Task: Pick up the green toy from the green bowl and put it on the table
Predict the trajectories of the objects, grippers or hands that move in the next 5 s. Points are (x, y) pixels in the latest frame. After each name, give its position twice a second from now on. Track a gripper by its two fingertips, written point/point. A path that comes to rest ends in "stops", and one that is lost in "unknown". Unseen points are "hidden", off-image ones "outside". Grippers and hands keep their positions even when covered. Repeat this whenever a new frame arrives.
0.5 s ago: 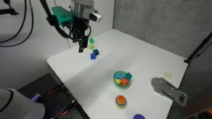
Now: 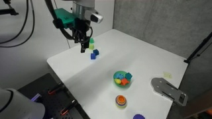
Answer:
dark teal-green toy: (129, 76) (129, 76) (129, 76) (129, 76) (129, 76) (129, 76) (129, 76) (129, 77) (128, 74) (123, 68) (109, 68)
gripper: (82, 53)/(76, 44) (92, 56)/(87, 47) (105, 59)/(100, 52) (116, 65)/(110, 58) (126, 71)/(120, 64) (130, 75)/(123, 69) (131, 77)/(125, 72) (130, 76)/(127, 74) (129, 73)/(128, 72) (125, 66)/(124, 65) (109, 67)/(108, 66)

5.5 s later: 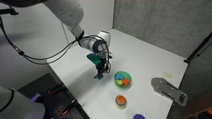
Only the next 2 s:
dark teal-green toy: (99, 76) (98, 81) (105, 88) stops
gripper: (100, 76)/(99, 75) (98, 79)/(96, 77) (102, 76)/(96, 71) (102, 68)/(97, 63) (104, 60)/(98, 54)

